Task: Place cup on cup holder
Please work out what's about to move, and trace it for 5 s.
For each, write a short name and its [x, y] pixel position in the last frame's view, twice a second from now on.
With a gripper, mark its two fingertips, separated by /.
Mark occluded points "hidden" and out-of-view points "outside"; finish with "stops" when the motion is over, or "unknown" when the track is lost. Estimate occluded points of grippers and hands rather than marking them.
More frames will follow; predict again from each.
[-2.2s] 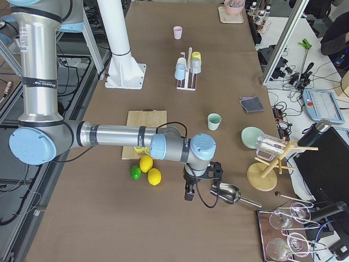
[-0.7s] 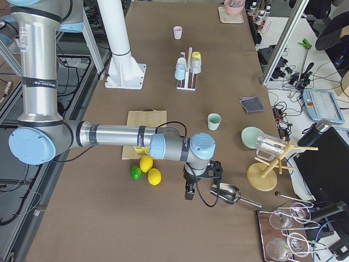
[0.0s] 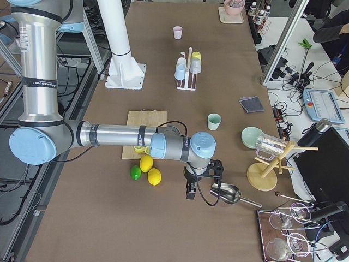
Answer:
robot's left gripper: outside/[203, 3] outside/[205, 4] [205, 7]/[206, 12] [200, 20]/[198, 25] [193, 27]/[189, 31] [186, 31]/[182, 35] [183, 28]/[179, 32] [182, 29]/[177, 33] [180, 31]/[176, 34] [179, 30]/[175, 33] [178, 29]/[173, 33]
robot's right gripper: [190, 176]/[189, 195] [194, 172]/[195, 191] [200, 147]/[205, 163] [207, 124]/[214, 137] [222, 113]/[228, 125] [231, 108]/[236, 120] [223, 110]/[228, 121] [220, 111]/[225, 122] [220, 115]/[226, 126] [218, 117]/[225, 128] [216, 118]/[222, 129]

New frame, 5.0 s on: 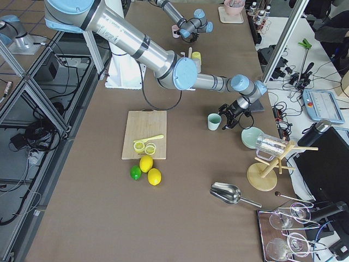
mint green cup: [214, 122] [214, 122] [214, 122] [216, 120] [217, 117] [221, 99] [222, 85] [218, 76] [215, 68] [213, 61] [211, 56]
pink cup: [176, 31] [180, 31] [184, 30] [189, 32] [194, 35] [198, 34] [197, 33] [191, 32] [186, 33] [185, 37] [184, 40]
robot's left gripper: [178, 29]/[173, 33] [177, 29]/[173, 32] [183, 27]/[179, 30] [193, 34]/[189, 38] [195, 34]/[191, 37] [200, 33]/[196, 36] [199, 29]/[194, 32] [196, 28]/[191, 31] [186, 32]/[182, 36] [187, 35]/[183, 40] [185, 39]/[181, 44]
robot's right gripper: [216, 118]/[222, 129] [213, 118]/[219, 129] [211, 118]/[217, 129] [210, 120]/[216, 130] [213, 117]/[218, 124] [221, 98]/[227, 105] [222, 82]/[228, 89] [223, 73]/[229, 80] [215, 63]/[222, 70] [213, 53]/[221, 59] [210, 50]/[218, 55]

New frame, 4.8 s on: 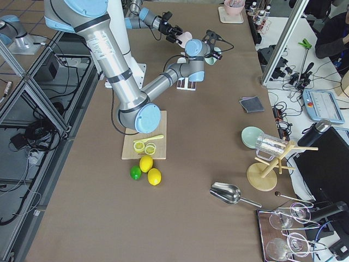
mint green cup: [213, 56] [206, 57] [201, 57] [201, 57] [200, 57] [199, 60] [198, 63] [197, 67] [196, 70] [195, 73] hidden
pink cup: [184, 39] [185, 43] [185, 45] [185, 46] [185, 47] [183, 52] [181, 57] stops
robot's left gripper: [186, 38]/[182, 44] [185, 41]/[181, 46] [185, 43]/[182, 49] [186, 45]/[182, 50] [186, 46]/[182, 52] [186, 45]/[181, 52] [186, 42]/[181, 49] [194, 33]/[188, 40] [206, 29]/[201, 35] [210, 21]/[207, 27] [208, 10]/[208, 15]
robot's right gripper: [211, 51]/[220, 56] [205, 47]/[213, 51] [197, 53]/[205, 58] [199, 49]/[207, 54] [198, 52]/[206, 57] [197, 55]/[205, 60] [196, 58]/[204, 63] [196, 57]/[204, 62] [195, 54]/[205, 62] [197, 53]/[208, 61] [210, 51]/[221, 59]

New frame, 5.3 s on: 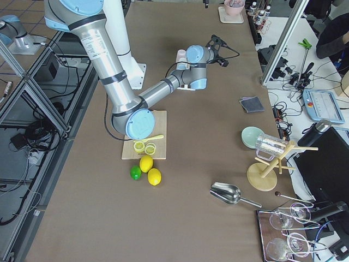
robot's left gripper: [204, 4]/[206, 9] outside outside outside outside outside outside stops
robot's right gripper: [216, 54]/[227, 62] [222, 69]/[231, 79] [223, 95]/[227, 106] [214, 119]/[216, 132] [193, 141]/[195, 157] [181, 160]/[181, 177] [187, 172]/[185, 191] stops

